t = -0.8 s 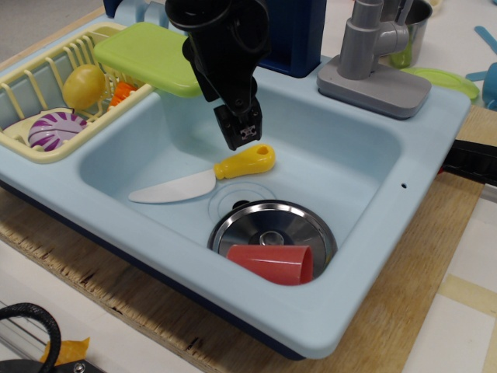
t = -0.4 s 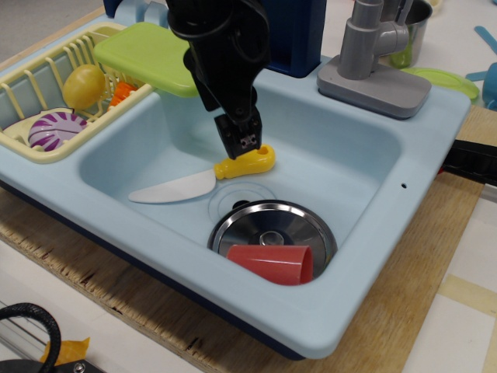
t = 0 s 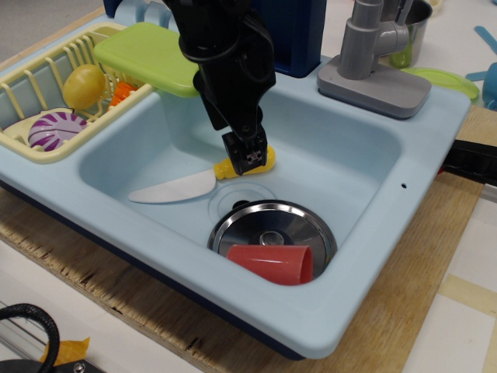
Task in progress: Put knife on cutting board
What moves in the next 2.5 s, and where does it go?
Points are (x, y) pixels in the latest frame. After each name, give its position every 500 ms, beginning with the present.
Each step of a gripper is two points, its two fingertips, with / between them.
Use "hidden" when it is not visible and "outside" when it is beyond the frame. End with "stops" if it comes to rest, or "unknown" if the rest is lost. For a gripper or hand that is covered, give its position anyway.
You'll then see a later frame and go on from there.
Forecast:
toy knife with yellow handle: (204, 177) (205, 179) (205, 182) (210, 194) (207, 137) (195, 66)
black robot gripper: (254, 169)/(241, 165) (259, 177)/(248, 168) (264, 185)/(254, 171) (275, 203)/(267, 186) (267, 156)/(260, 139) (249, 94)/(243, 77)

